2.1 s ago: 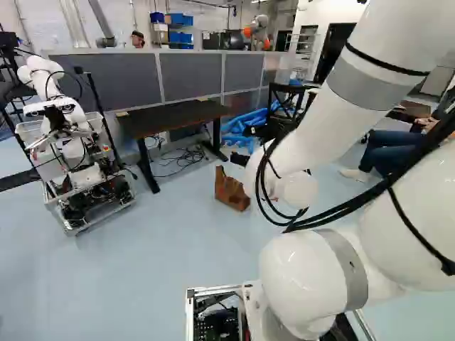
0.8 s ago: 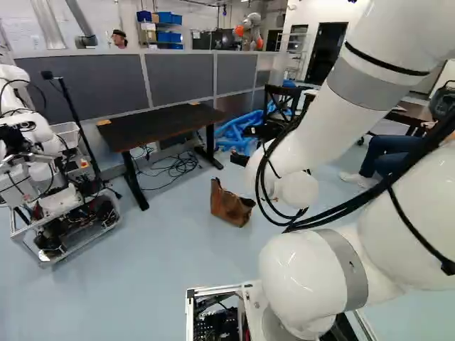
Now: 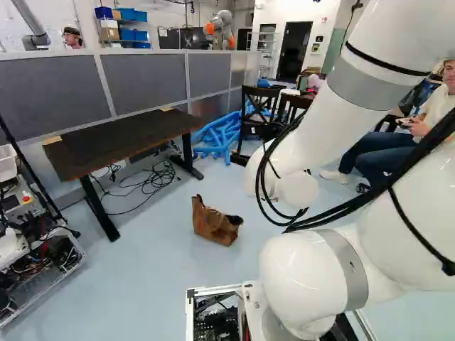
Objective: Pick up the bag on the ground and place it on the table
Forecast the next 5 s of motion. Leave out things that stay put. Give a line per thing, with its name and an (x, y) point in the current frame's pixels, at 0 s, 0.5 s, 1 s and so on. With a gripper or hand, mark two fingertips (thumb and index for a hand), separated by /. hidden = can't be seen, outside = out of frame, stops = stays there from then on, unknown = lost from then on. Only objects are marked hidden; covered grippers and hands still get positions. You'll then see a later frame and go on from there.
robot's right gripper: (235, 153)/(266, 152) (235, 151)/(265, 150) (233, 148)/(263, 147) (231, 148)/(258, 147) (223, 153)/(249, 151) (213, 161)/(236, 156) (205, 171)/(227, 164) (200, 183)/(222, 175) (198, 192)/(219, 183) (198, 199)/(218, 189) (199, 206)/(219, 196)

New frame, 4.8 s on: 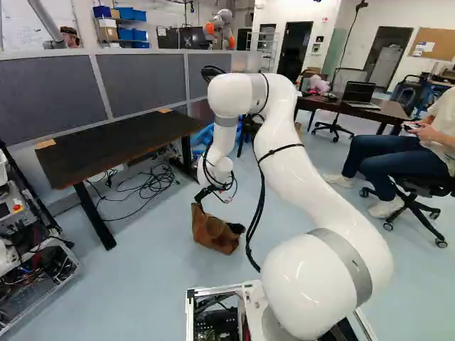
hand on the right: (417, 124)/(408, 130) (417, 124)/(408, 130) (417, 124)/(408, 131) (415, 126)/(408, 131) (415, 126)/(408, 131) (415, 126)/(408, 131) (415, 125)/(408, 131) (416, 126)/(409, 131) (421, 128)/(412, 134) (426, 130)/(416, 136) (429, 131)/(419, 138)
robot's right gripper: (199, 203)/(219, 194) (200, 209)/(220, 199) (201, 212)/(220, 202) (201, 215)/(220, 205) (202, 220)/(219, 208) (204, 226)/(217, 210) (204, 229)/(216, 214) (206, 230)/(215, 219) (210, 225)/(210, 224) (210, 224)/(210, 223) (210, 221)/(211, 220)

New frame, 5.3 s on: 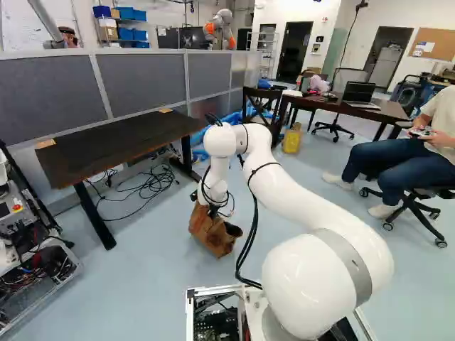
brown paper bag: (213, 230) (213, 228) (210, 229) (210, 233) (210, 238) (211, 241) (211, 241) (212, 240) (212, 239) (215, 239) (219, 236)
robot's right gripper: (211, 219)/(212, 218) (211, 216)/(212, 215) (210, 215)/(211, 214) (206, 218)/(207, 217) (207, 222)/(208, 221) (208, 226)/(209, 225) (209, 225)/(211, 224) (210, 223)/(212, 223) (212, 219)/(213, 218) (214, 219)/(216, 219) (220, 217)/(221, 217)

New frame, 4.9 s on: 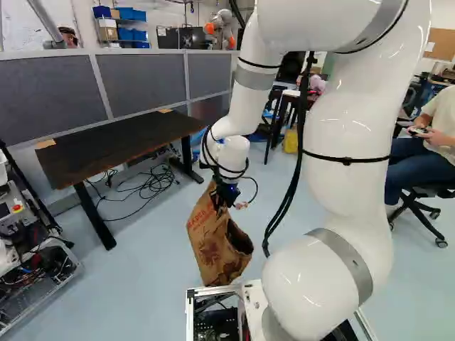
brown paper bag: (218, 237) (223, 229) (225, 215) (227, 200) (228, 191) (229, 184) (230, 175) (231, 166) (232, 156) (235, 146) (233, 141)
robot's right gripper: (218, 218)/(220, 218) (225, 210)/(227, 210) (228, 194)/(230, 194) (228, 185)/(230, 185) (228, 179)/(229, 179) (226, 172)/(228, 172) (224, 165)/(225, 165) (221, 157)/(223, 157) (225, 146)/(227, 146) (228, 136)/(230, 136) (226, 130)/(227, 130)

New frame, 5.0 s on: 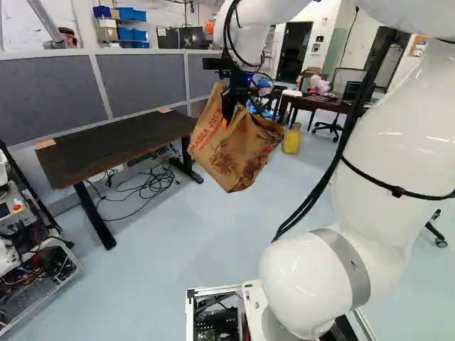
brown paper bag: (233, 141) (232, 137) (232, 135) (232, 135) (232, 135) (232, 135) (232, 135) (232, 135) (232, 135) (232, 135) (229, 129)
robot's right gripper: (226, 130)/(227, 130) (223, 125)/(225, 125) (223, 125)/(225, 125) (223, 125)/(225, 125) (223, 125)/(225, 125) (223, 125)/(225, 125) (223, 125)/(225, 125) (223, 125)/(225, 125) (223, 125)/(225, 125) (223, 125)/(225, 125) (221, 120)/(223, 120)

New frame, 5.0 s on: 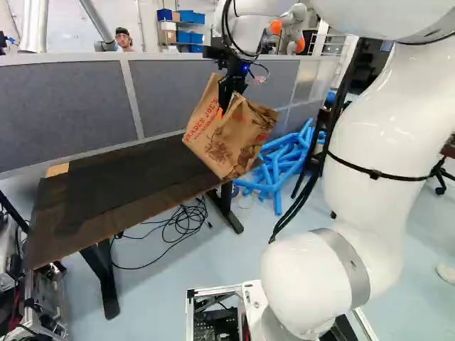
brown paper bag: (229, 129) (226, 126) (227, 129) (228, 131) (228, 134) (226, 139) (225, 140) stops
robot's right gripper: (221, 120)/(223, 120) (220, 117)/(222, 117) (223, 120)/(224, 120) (226, 124)/(227, 123) (225, 127)/(226, 127) (225, 133)/(226, 133) (225, 133)/(226, 133) (225, 133)/(226, 133) (221, 134)/(230, 131) (215, 131)/(235, 126) (212, 125)/(232, 119)

